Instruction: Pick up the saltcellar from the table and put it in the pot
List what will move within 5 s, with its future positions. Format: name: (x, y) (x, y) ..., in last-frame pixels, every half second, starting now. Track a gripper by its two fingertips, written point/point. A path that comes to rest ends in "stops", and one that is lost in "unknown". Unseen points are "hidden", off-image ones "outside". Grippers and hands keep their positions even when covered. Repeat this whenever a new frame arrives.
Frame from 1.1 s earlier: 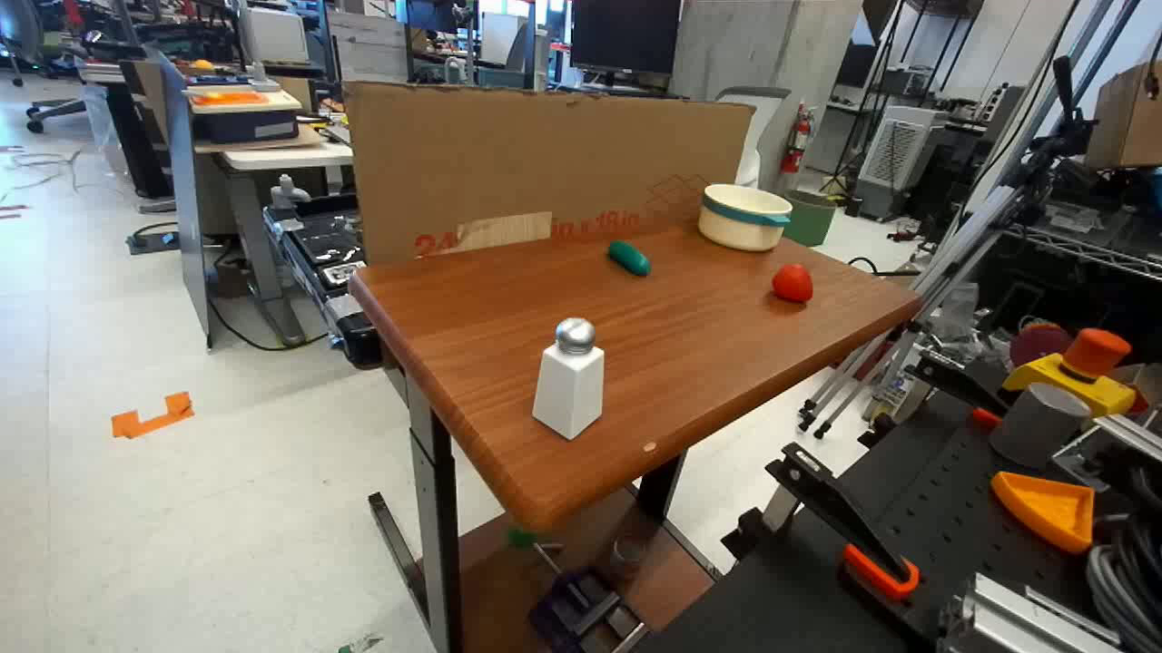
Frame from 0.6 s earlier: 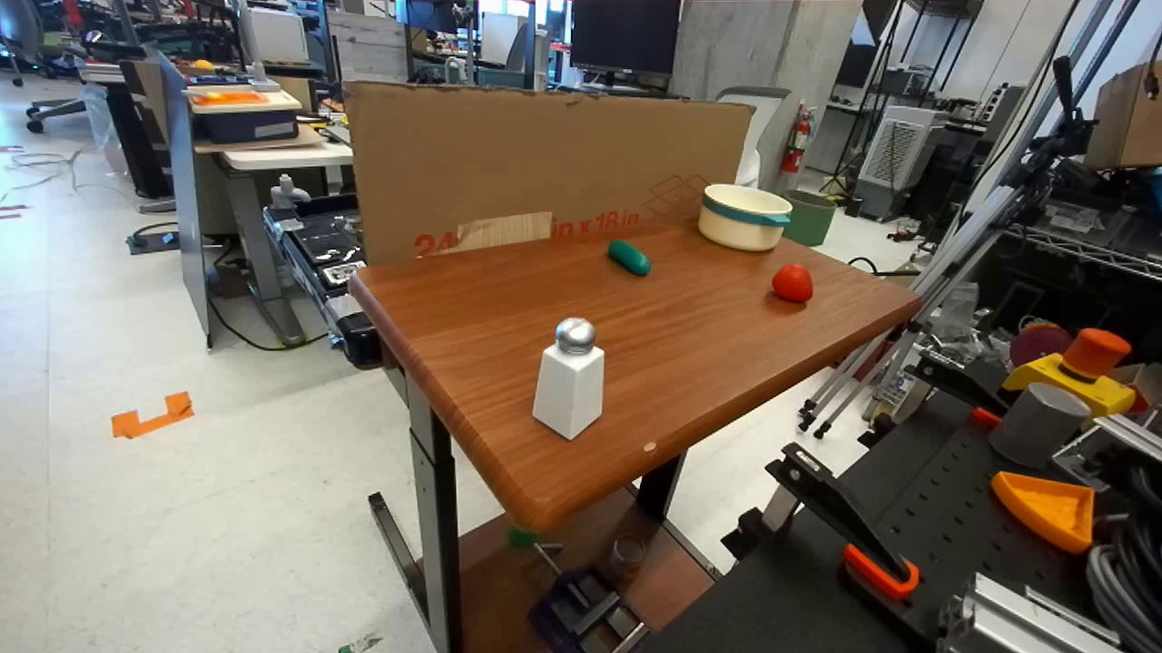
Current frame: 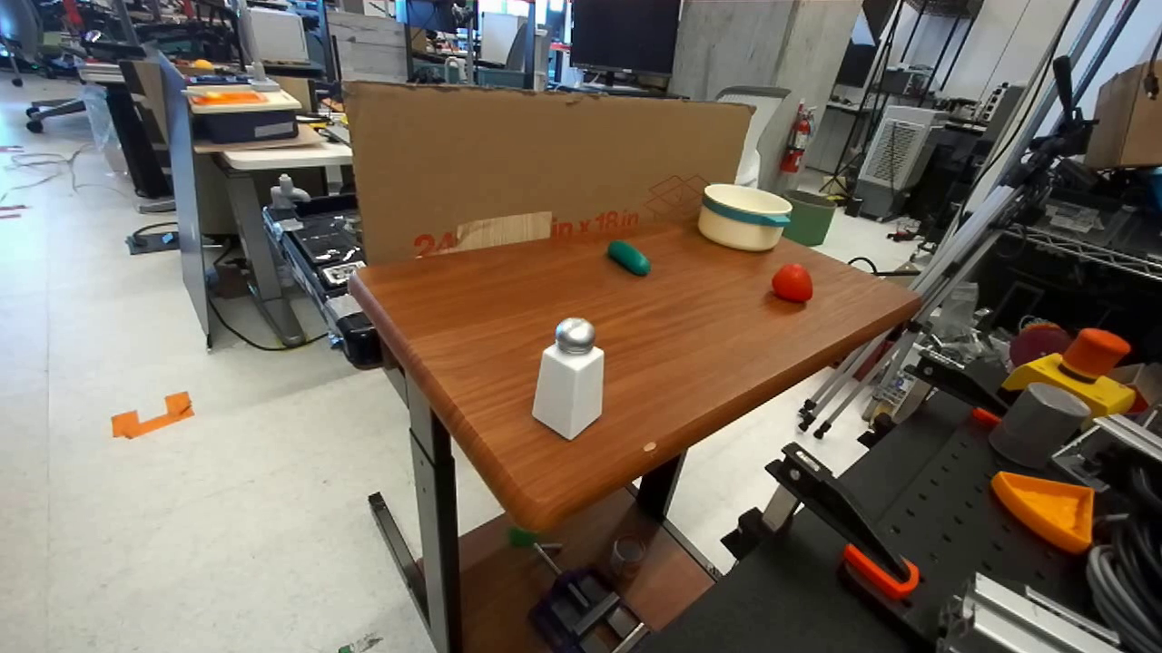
white saltcellar with silver cap: (570, 381) (570, 381) (570, 381) (570, 381) (570, 381) (570, 381) (576, 370) (627, 254) (693, 134) (754, 61) (779, 60)
gripper: outside outside (910, 136)/(849, 155) (802, 212)/(726, 247) (725, 262)/(643, 315) (649, 329)/(558, 395) (602, 361)/(546, 402) (638, 267)/(603, 294) (730, 65)/(694, 76) outside (787, 76)/(766, 87)

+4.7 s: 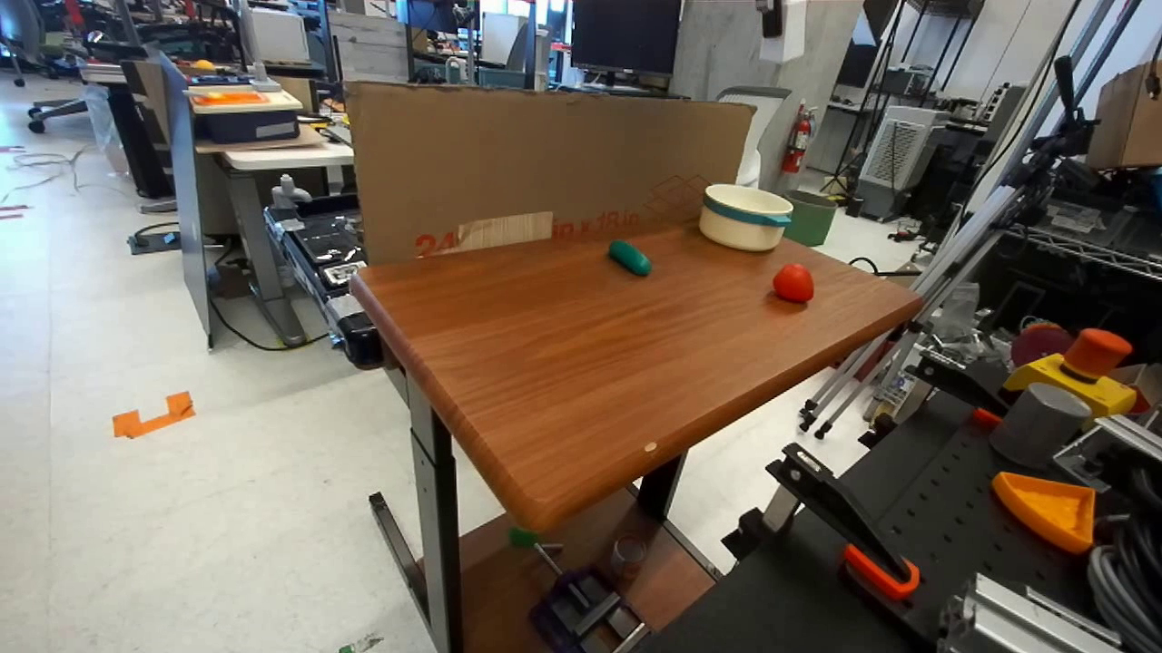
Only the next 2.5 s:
white saltcellar with silver cap: (782, 27) (776, 88) (763, 136) (752, 167) (746, 195) (746, 210)
gripper: (797, 25)/(772, 35) (786, 106)/(766, 116) (776, 134)/(754, 143) (759, 170)/(734, 175) (762, 196)/(736, 201) (765, 212)/(730, 220)

